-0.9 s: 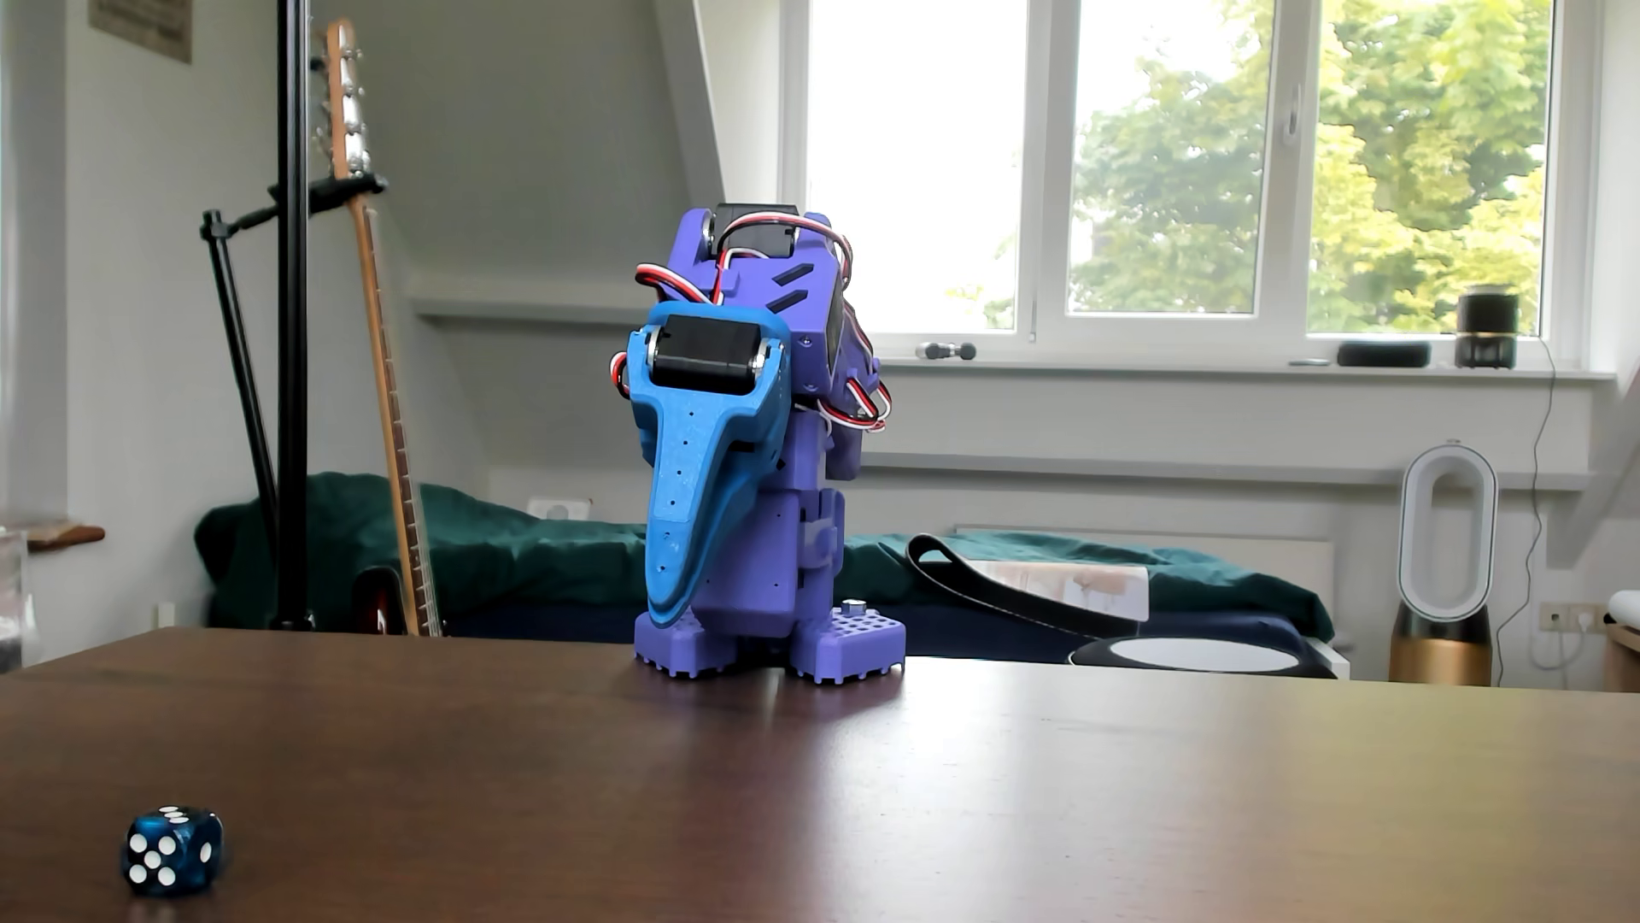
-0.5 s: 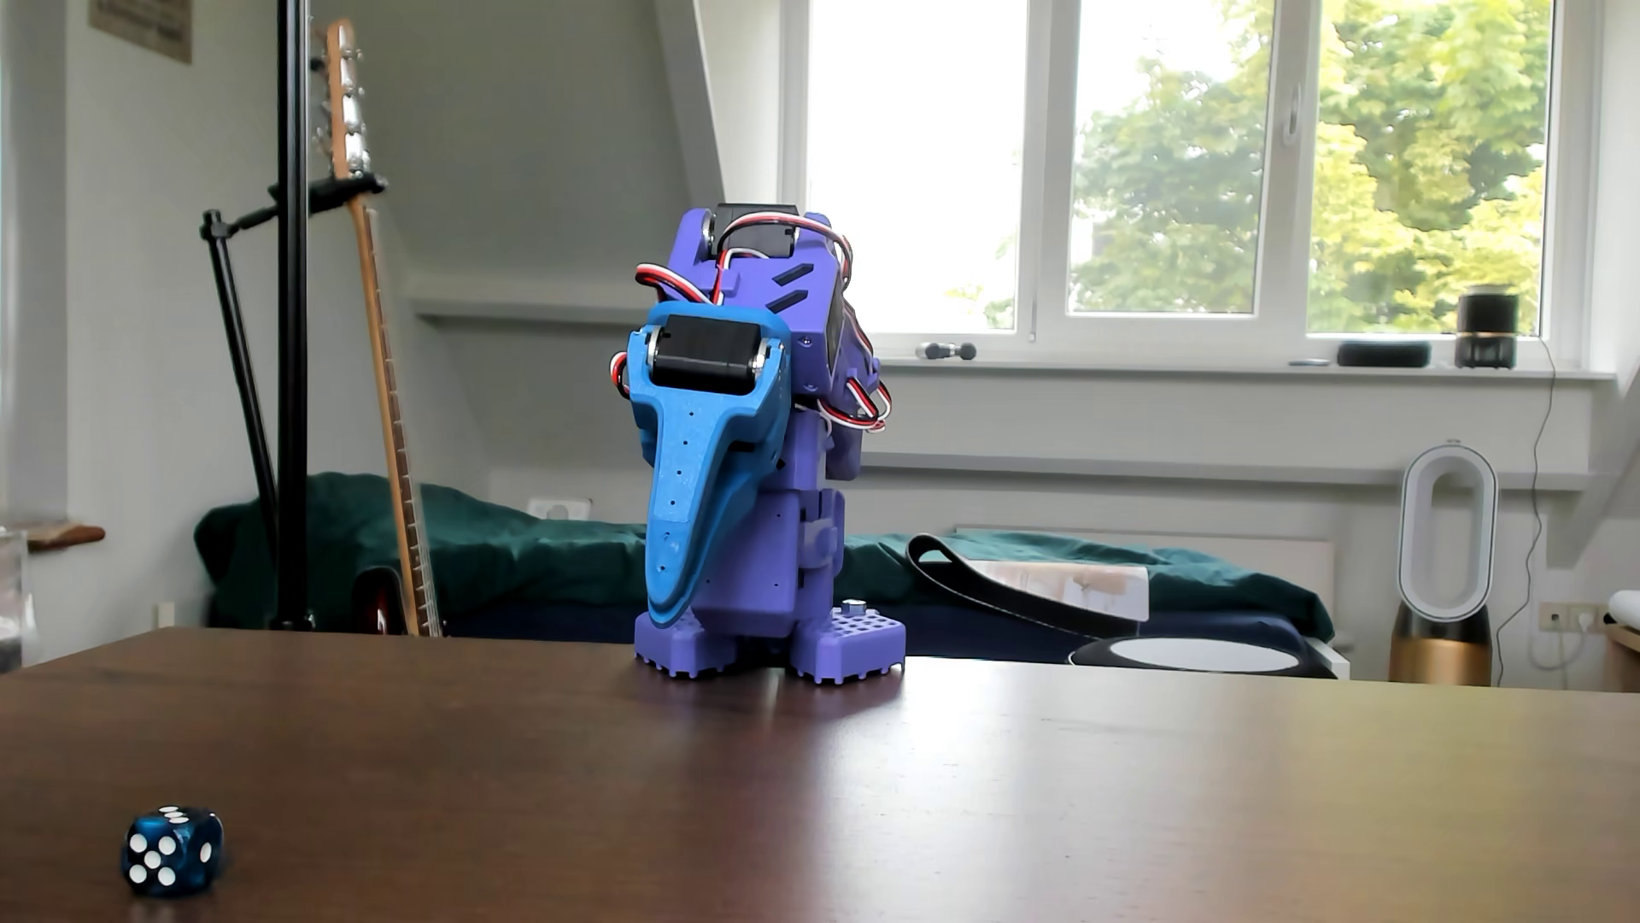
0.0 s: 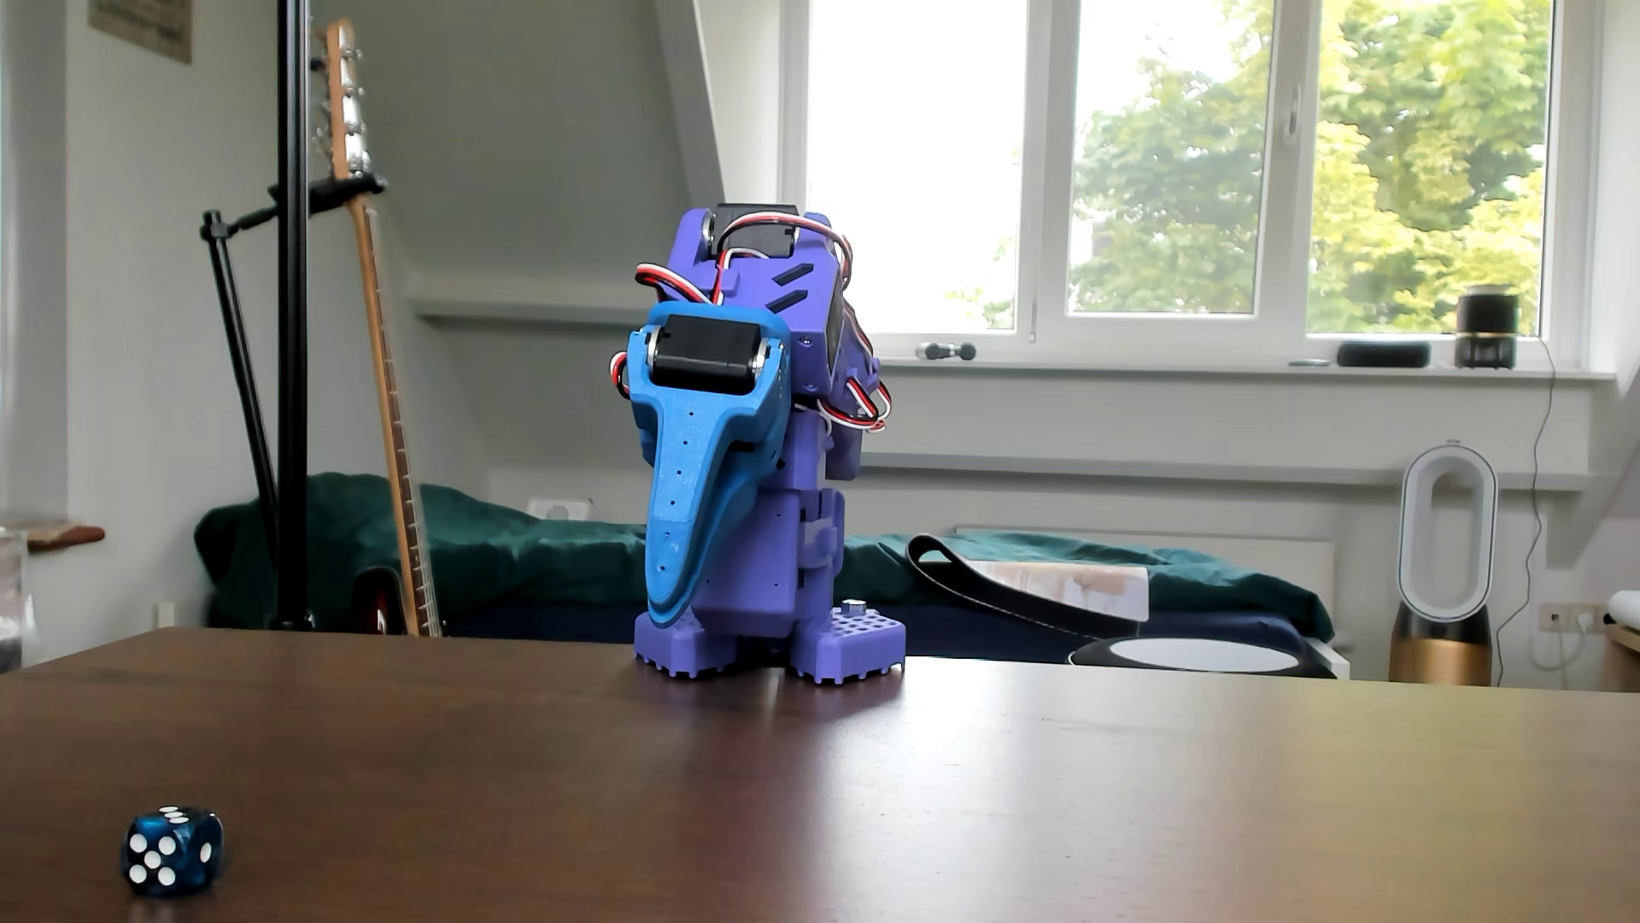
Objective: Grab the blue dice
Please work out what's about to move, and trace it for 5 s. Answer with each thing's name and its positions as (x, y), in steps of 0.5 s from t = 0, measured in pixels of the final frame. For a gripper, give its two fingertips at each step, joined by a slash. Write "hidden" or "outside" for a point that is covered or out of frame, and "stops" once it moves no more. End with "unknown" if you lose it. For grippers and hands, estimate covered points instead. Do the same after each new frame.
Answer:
blue dice with white pips: (172, 851) (172, 851) (172, 851) (172, 851) (172, 851) (172, 851) (172, 851) (173, 850) (174, 849) (197, 834) (236, 810)
blue robot gripper: (661, 618)/(669, 620) (631, 272)/(635, 286) (560, 174)/(574, 182) (429, 449)/(471, 427) (298, 724)/(369, 672) (239, 798)/(318, 741) (197, 820)/(279, 767) (167, 836)/(261, 781) (138, 853)/(243, 794) (156, 843)/(243, 797) (205, 816)/(256, 793)

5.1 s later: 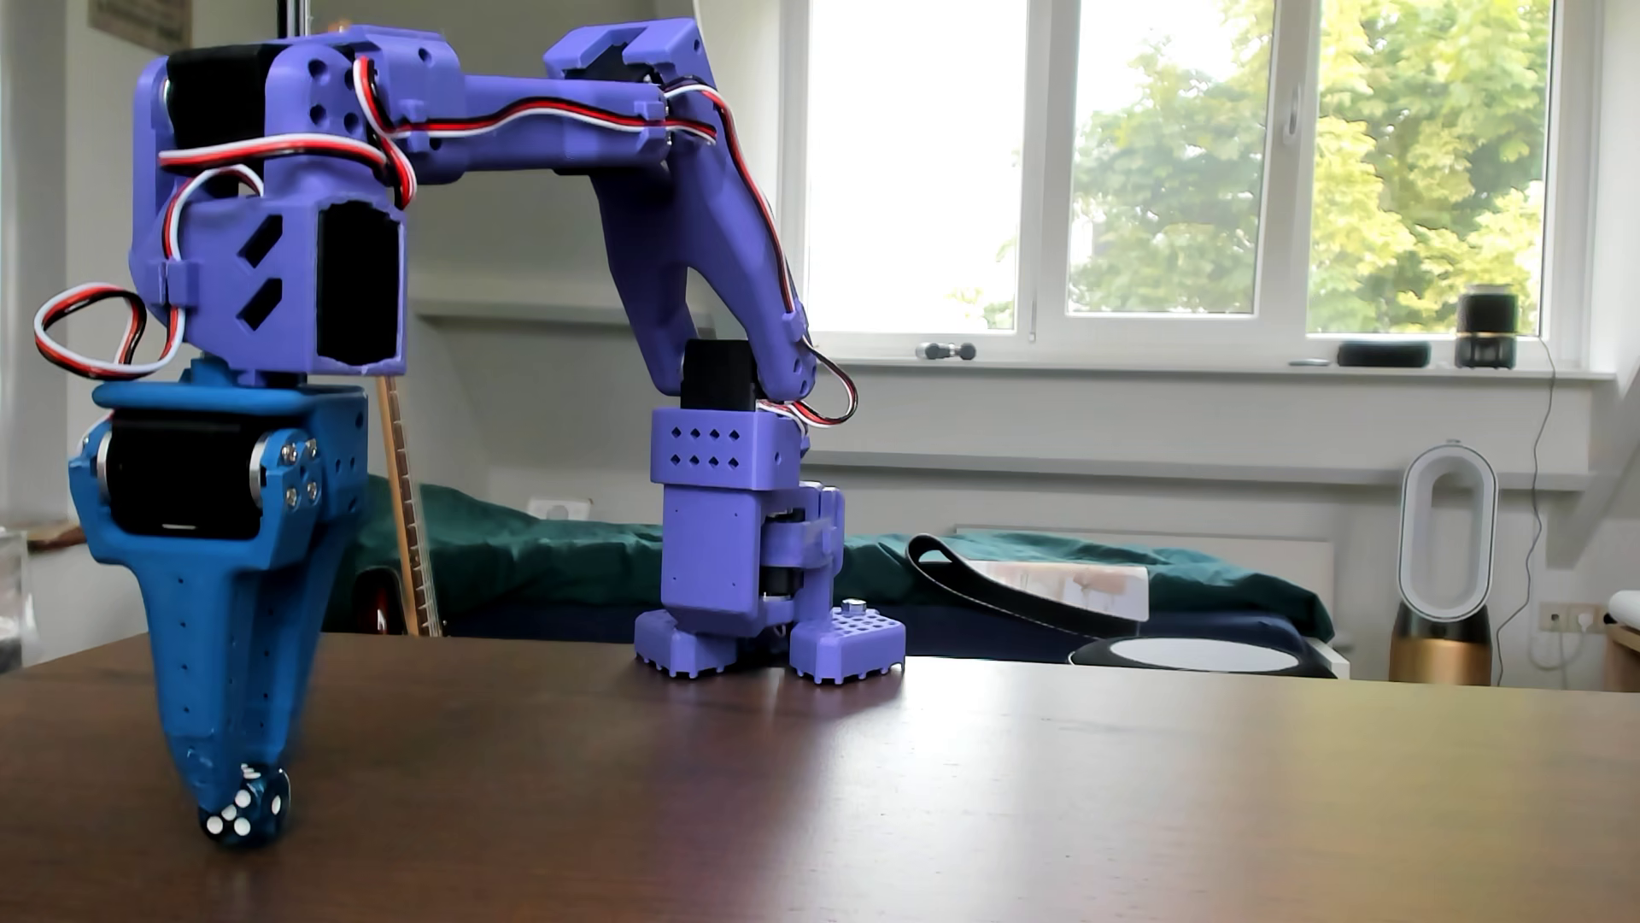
blue dice with white pips: (243, 805) (426, 345) (625, 136) hidden (556, 26) hidden hidden (1171, 769) (1535, 741) stops
blue robot gripper: (215, 810)/(259, 792) (413, 344)/(436, 363) (630, 108)/(623, 162) outside (551, 5)/(561, 56) outside outside outside (643, 277)/(646, 292) (649, 439)/(653, 451) (655, 601)/(660, 609)

